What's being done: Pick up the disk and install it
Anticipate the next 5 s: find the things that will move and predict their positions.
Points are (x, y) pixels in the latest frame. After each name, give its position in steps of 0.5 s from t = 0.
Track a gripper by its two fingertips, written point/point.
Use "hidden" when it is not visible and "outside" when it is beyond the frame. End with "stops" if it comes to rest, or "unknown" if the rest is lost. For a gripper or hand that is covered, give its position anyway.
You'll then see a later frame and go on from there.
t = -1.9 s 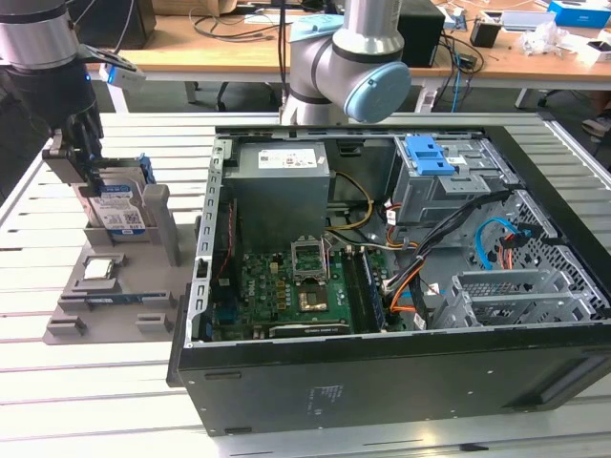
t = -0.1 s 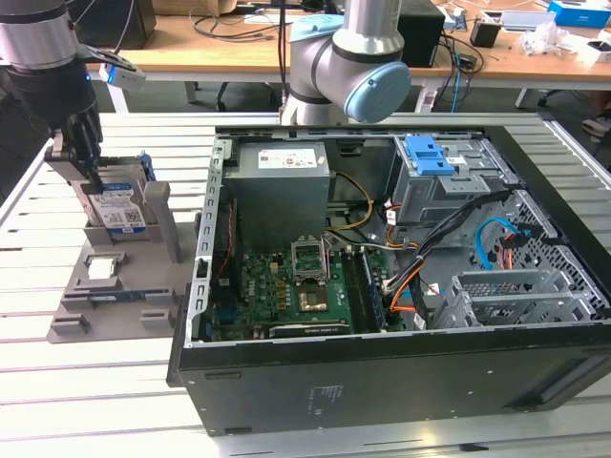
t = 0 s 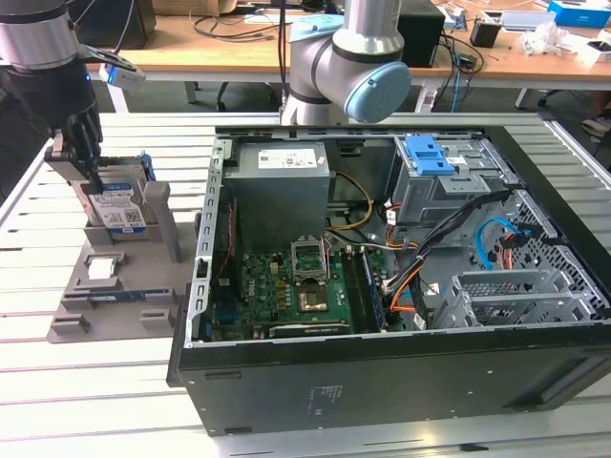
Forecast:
gripper: (100, 181)/(96, 194) (100, 181)/(96, 194) (100, 181)/(96, 194) (99, 180)/(95, 193) (97, 175)/(93, 188) (95, 171)/(91, 184) (93, 165)/(88, 179) (92, 163)/(88, 177) (91, 163)/(87, 176) (88, 164)/(82, 184) (91, 172)/(86, 192)

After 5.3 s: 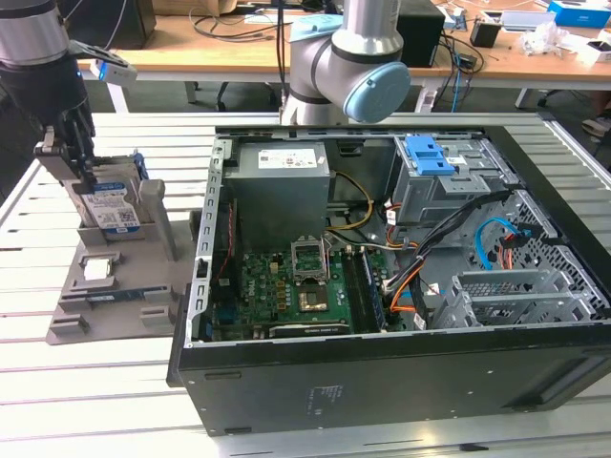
hard disk in blue caddy: (112, 198) (112, 198) (111, 198) (111, 197) (111, 197) (111, 197) (108, 191) (105, 183) (102, 174) (98, 163) (94, 152)
gripper: (93, 175)/(87, 194) (93, 175)/(88, 195) (93, 176)/(88, 195) (92, 180)/(89, 193) (92, 180)/(89, 193) (93, 180)/(89, 193) (90, 174)/(86, 187) (85, 163)/(82, 176) (81, 154)/(77, 166) (76, 143)/(72, 156) (70, 130)/(65, 142)

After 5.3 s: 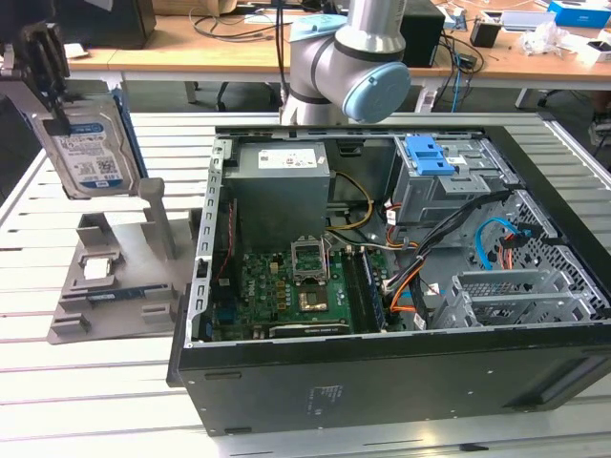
hard disk in blue caddy: (92, 145) (86, 131) (79, 116) (73, 102) (67, 89) (62, 76) (56, 60) (47, 41) (41, 23) (34, 6) hidden
gripper: (67, 122)/(62, 135) (60, 107)/(55, 120) (54, 94)/(48, 107) (46, 77)/(40, 88) (40, 62)/(33, 73) (33, 48)/(26, 59) (25, 30)/(17, 40) (15, 7)/(6, 17) outside outside outside

